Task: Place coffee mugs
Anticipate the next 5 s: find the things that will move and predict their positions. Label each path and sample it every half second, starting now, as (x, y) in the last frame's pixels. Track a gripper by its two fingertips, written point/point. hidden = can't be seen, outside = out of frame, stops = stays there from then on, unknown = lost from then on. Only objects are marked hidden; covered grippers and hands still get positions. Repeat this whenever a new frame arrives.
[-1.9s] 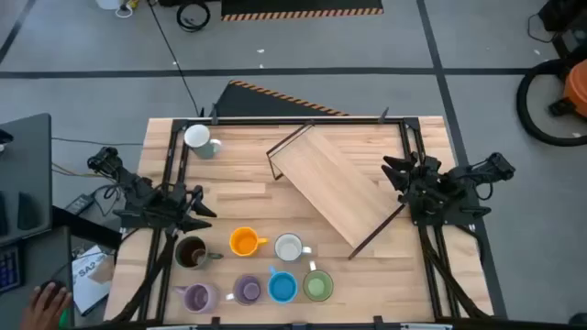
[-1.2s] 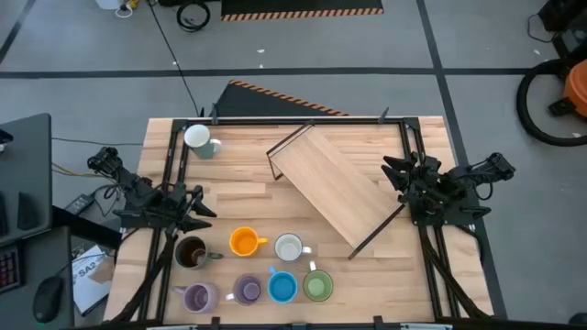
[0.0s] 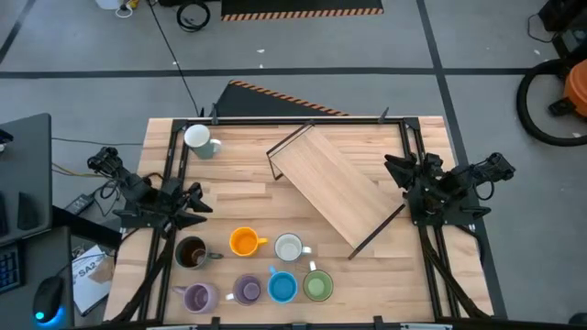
robot's left gripper: (213, 211)/(207, 219) (213, 195)/(209, 205) (215, 204)/(212, 213) (216, 189)/(220, 197) (228, 206)/(231, 214) (239, 232)/(239, 243) (238, 245)/(232, 255) (236, 239)/(227, 246) (238, 239)/(229, 243) (238, 246)/(232, 249) (239, 245)/(238, 246)
robot's right gripper: (385, 162)/(385, 155) (391, 161)/(390, 152) (391, 164)/(391, 153) (378, 162)/(382, 151) (372, 175)/(374, 163) stops

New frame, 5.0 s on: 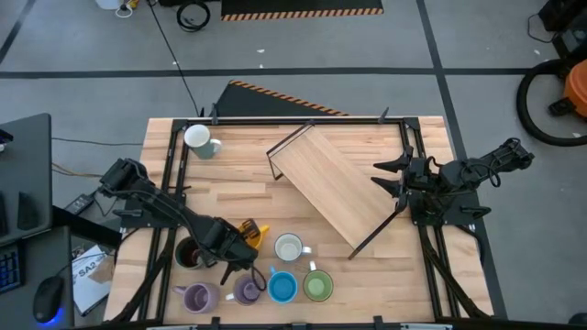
yellow mug: (249, 237) (260, 211) (285, 180) (306, 138) stops
robot's left gripper: (239, 245)/(238, 246) (251, 224)/(250, 225) (273, 187)/(272, 189) (297, 146)/(296, 147) (300, 142)/(298, 143) (302, 139)/(299, 142) (304, 136)/(298, 143) (303, 131)/(298, 140) (271, 162)/(269, 170) (267, 201)/(265, 210) (270, 220)/(264, 227)

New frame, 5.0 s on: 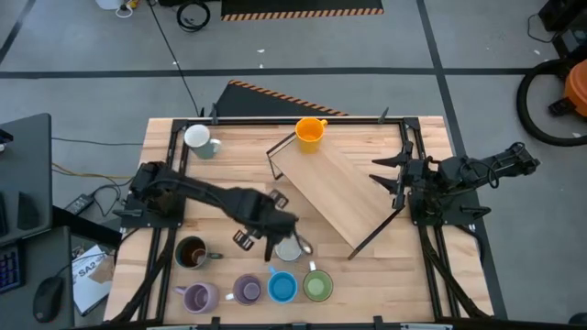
white patterned mug: (290, 247) (290, 247) (290, 247) (291, 244) (293, 240) (294, 237) (308, 208) (322, 180) (328, 161) (318, 169) (319, 168)
robot's left gripper: (270, 220)/(264, 227) (280, 242)/(271, 244) (280, 247)/(271, 247) (278, 248)/(271, 247) (277, 247)/(275, 247) (281, 244)/(279, 244) (310, 202)/(309, 203) (319, 177)/(318, 179) (318, 174)/(317, 176) (310, 178)/(308, 181) (313, 177)/(310, 181)

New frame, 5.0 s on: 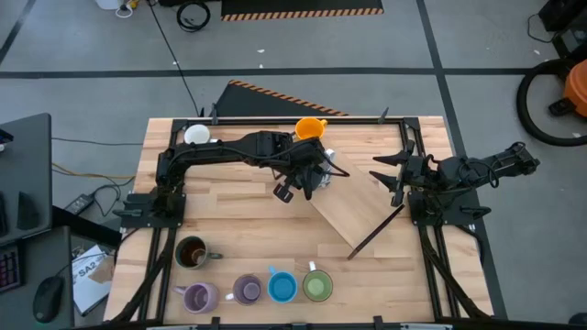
white patterned mug: (319, 168) (321, 165) (324, 163) (326, 159) (327, 154) stops
robot's left gripper: (313, 177)/(310, 181) (321, 175)/(315, 184) (323, 172)/(317, 179) (322, 164)/(316, 171) (323, 159)/(317, 167) (324, 155)/(318, 163) (323, 154)/(318, 162) (305, 166)/(300, 175) (289, 213)/(287, 221) (277, 204)/(276, 211) (264, 213)/(263, 215)
robot's right gripper: (368, 171)/(372, 158) (364, 178)/(367, 165) (350, 168)/(356, 157) (342, 163)/(349, 152) (340, 154)/(348, 144) (340, 152)/(348, 142) (341, 152)/(349, 142) (349, 157)/(357, 146) (352, 176)/(357, 164) (354, 182)/(358, 170) (355, 185)/(359, 172)

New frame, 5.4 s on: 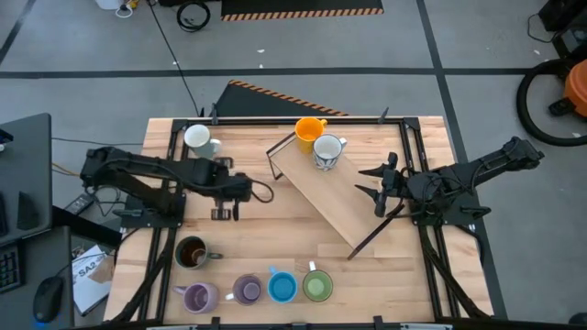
pale teal and white mug: (201, 141) hidden (201, 141) (201, 141) (202, 142) (213, 152) (227, 175) (239, 197) (247, 205) stops
robot's left gripper: (231, 189)/(231, 191) (209, 162)/(211, 171) (201, 143)/(202, 152) (197, 142)/(198, 151) (201, 149)/(201, 152) (214, 154)/(215, 155) (230, 186)/(231, 187) (244, 207)/(246, 209) (253, 214)/(254, 216) (261, 209)/(264, 217) (249, 204)/(245, 213)

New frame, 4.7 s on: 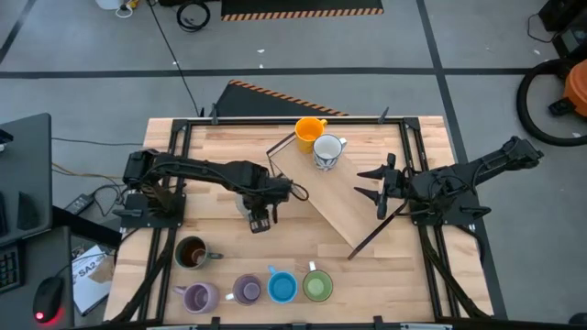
pale teal and white mug: (250, 204) (251, 203) (251, 203) (249, 204) (255, 203) (267, 209) (291, 215) (311, 203) (315, 200) (317, 197) (323, 196)
robot's left gripper: (259, 208)/(260, 217) (247, 206)/(242, 215) (236, 197)/(230, 204) (234, 199)/(228, 203) (237, 201)/(235, 202) (253, 217)/(251, 218) (272, 221)/(271, 223) (293, 207)/(291, 209) (296, 200)/(295, 202) (296, 203)/(294, 204) (305, 202)/(303, 203)
robot's right gripper: (354, 187)/(357, 174) (354, 187)/(357, 175) (354, 187)/(357, 174) (354, 186)/(357, 173) (354, 185)/(357, 173) (354, 186)/(356, 174) (360, 184)/(362, 171) (369, 179)/(372, 166) (369, 179)/(372, 167) (353, 192)/(354, 178) (344, 190)/(343, 175)

